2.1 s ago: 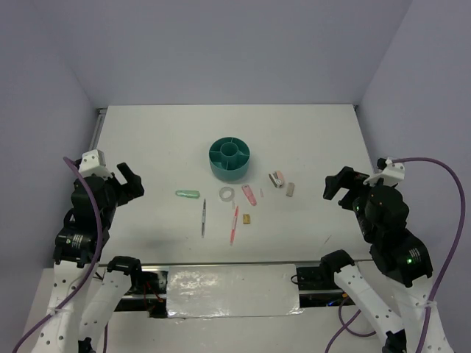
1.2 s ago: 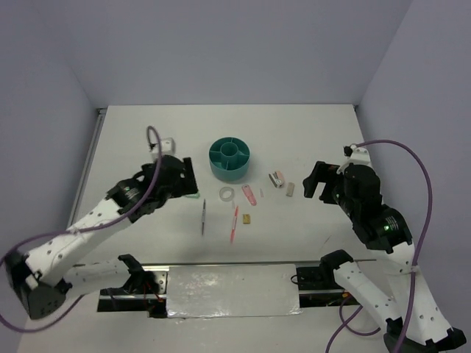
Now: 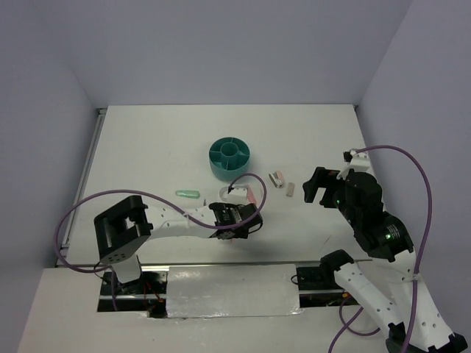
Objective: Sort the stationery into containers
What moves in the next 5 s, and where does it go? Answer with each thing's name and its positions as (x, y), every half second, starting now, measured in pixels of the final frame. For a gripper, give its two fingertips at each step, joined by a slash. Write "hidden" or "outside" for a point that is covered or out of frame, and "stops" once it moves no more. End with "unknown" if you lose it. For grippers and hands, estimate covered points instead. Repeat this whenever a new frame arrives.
orange pen: (234, 226) (234, 228) (233, 232) (220, 221) (188, 185) hidden hidden hidden hidden (247, 206) (248, 209)
pale pink pen cap: (261, 193) (261, 193) (261, 193) (261, 193) (261, 193) (262, 193) (263, 193) (261, 184) (259, 176) (259, 170) (263, 169)
robot's left gripper: (225, 227)/(241, 229) (227, 227)/(235, 228) (230, 228)/(233, 228) (225, 224)/(228, 224) (186, 190)/(189, 190) (169, 200)/(172, 201) (170, 200)/(173, 200) (194, 207)/(196, 207) (243, 209)/(244, 210) (246, 209)/(247, 210) (247, 212)/(248, 213)
robot's right gripper: (304, 184)/(331, 186) (304, 184)/(331, 186) (303, 184)/(330, 186) (290, 183)/(316, 184) (260, 183)/(275, 183) (256, 191)/(268, 190) (262, 192)/(264, 191) (264, 189)/(264, 189) (259, 167)/(259, 167) (259, 168)/(259, 168) (265, 166)/(265, 166)

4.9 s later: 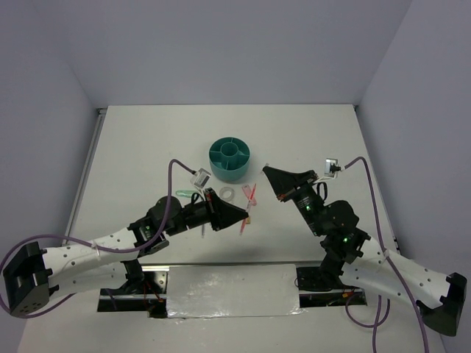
orange pen: (248, 210) (248, 209) (247, 207) (247, 207) (247, 207) (247, 207) (245, 206) (244, 206) (243, 206) (241, 202) (240, 199)
pale pink pen cap: (264, 168) (261, 171) (258, 173) (258, 173) (257, 173) (257, 173) (255, 175) (253, 176) (251, 178) (248, 177) (244, 176)
robot's left gripper: (246, 212)/(247, 213) (246, 212)/(247, 213) (246, 211)/(247, 212) (246, 210)/(247, 211) (245, 211)/(246, 212) (245, 210)/(246, 211) (245, 209)/(246, 210) (243, 207)/(245, 208) (242, 207)/(243, 208) (241, 204)/(242, 205) (239, 202)/(240, 204)
robot's right gripper: (265, 166)/(265, 166) (262, 169)/(262, 169) (259, 171)/(259, 171) (256, 175)/(256, 175) (259, 169)/(259, 169) (258, 170)/(258, 170) (256, 171)/(256, 171) (255, 173)/(255, 173) (252, 176)/(252, 176) (248, 178)/(248, 178) (246, 177)/(246, 177)

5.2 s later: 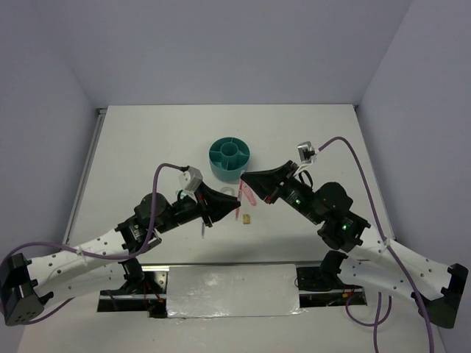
orange pen: (239, 198) (239, 193) (239, 192) (236, 198) (237, 200) (238, 202) (235, 203) (228, 202) (223, 201) (224, 199) (230, 185)
pale pink pen cap: (242, 175) (241, 173) (240, 170) (238, 176) hidden hidden hidden hidden (224, 182) (227, 180) (235, 167)
robot's left gripper: (238, 199)/(239, 201) (238, 196)/(239, 198) (240, 195)/(242, 199) (242, 197)/(243, 198) (244, 202)/(245, 204) (244, 203)/(244, 205) (242, 204)/(243, 205) (238, 203)/(238, 204) (231, 200)/(231, 201) (230, 201)/(230, 203) (223, 179)/(235, 197)
robot's right gripper: (242, 174)/(243, 174) (234, 188)/(238, 183) (238, 182)/(238, 182) (235, 188)/(235, 188) (233, 187)/(238, 180) (235, 179)/(236, 178) (233, 179)/(234, 178) (229, 178)/(230, 177) (215, 187)/(219, 181) (214, 193)/(218, 187) (222, 178)/(223, 177)

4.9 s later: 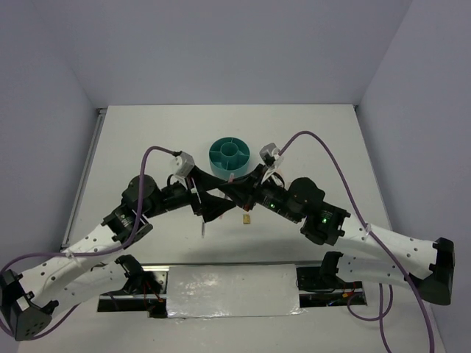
orange pen: (227, 196) (233, 156) (231, 139) (230, 138) (229, 142) stops
grey pen: (204, 218) (204, 218) (204, 218) (204, 218) (204, 218) (204, 218) (204, 218) (203, 217) (202, 213) (193, 202) (173, 204)
pale pink pen cap: (231, 177) (233, 140) (231, 124) hidden hidden (226, 135) stops
robot's left gripper: (225, 182)/(235, 202) (167, 182)/(191, 186) (166, 197)/(190, 205) (167, 197)/(190, 205) (167, 197)/(190, 205) (180, 214)/(203, 216) (188, 217)/(208, 218) (195, 216)/(207, 217) (204, 220)/(205, 220) (193, 193)/(194, 193) (174, 203)/(175, 204)
robot's right gripper: (220, 184)/(221, 182) (229, 142)/(230, 141) (228, 128)/(230, 127) (224, 121)/(226, 121) (222, 141)/(229, 137) (231, 130)/(254, 122) (256, 183)/(278, 176) (259, 193)/(281, 186) (256, 196)/(278, 190) (241, 204)/(253, 202) (227, 199)/(235, 198)

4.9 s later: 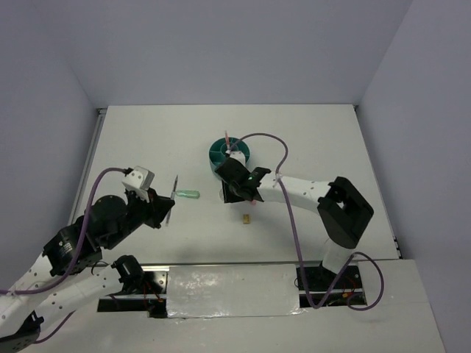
grey pen: (171, 201) (184, 207) (199, 211) (215, 215) (227, 217) (230, 217) (233, 216) (232, 216) (229, 215) (221, 211) (211, 205)
clear pen cap: (233, 204) (239, 197) (248, 186) (257, 175) (260, 169) (249, 176) (239, 182) (237, 185) (235, 187) hidden hidden
robot's left gripper: (173, 200)/(174, 200) (177, 204)/(178, 205) (178, 204)/(179, 205) (193, 203)/(194, 204) (232, 218)/(232, 218) (233, 218)/(233, 219) (232, 216)/(233, 217) (232, 216)/(232, 216) (230, 215)/(230, 216) (227, 213)/(228, 214) (224, 209)/(225, 210)
robot's right gripper: (227, 198)/(235, 197) (229, 202)/(237, 200) (233, 203)/(234, 203) (239, 184)/(240, 184) (259, 166)/(260, 166) (246, 174)/(247, 174) (238, 182)/(239, 181) (238, 182)/(239, 182) (235, 184)/(236, 184) (232, 191)/(232, 191) (217, 204)/(217, 204)

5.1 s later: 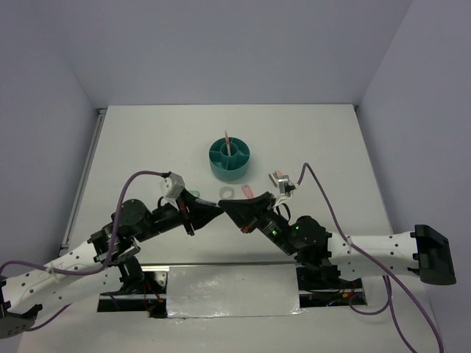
grey pen: (210, 204) (231, 229) (229, 235) (234, 237) (232, 238) (233, 238) (232, 230) (229, 219) stops
clear pen cap: hidden hidden (228, 219) hidden hidden hidden hidden (234, 199) (235, 197) hidden (235, 196)
robot's left gripper: (222, 207)/(223, 207) (219, 204)/(219, 204) (210, 193)/(214, 194) (223, 226)/(242, 229) (229, 230)/(243, 232) (227, 234)/(234, 235) (226, 234)/(228, 234) (228, 211)/(230, 211) (230, 219)/(231, 220) stops
robot's right gripper: (218, 202)/(218, 202) (220, 204)/(220, 204) (248, 203)/(249, 203) (270, 200)/(285, 200) (277, 204)/(292, 205) (276, 207)/(291, 207) (278, 205)/(293, 205) (250, 199)/(269, 193) (223, 197)/(235, 182) (221, 204)/(229, 190) (221, 204)/(222, 203)

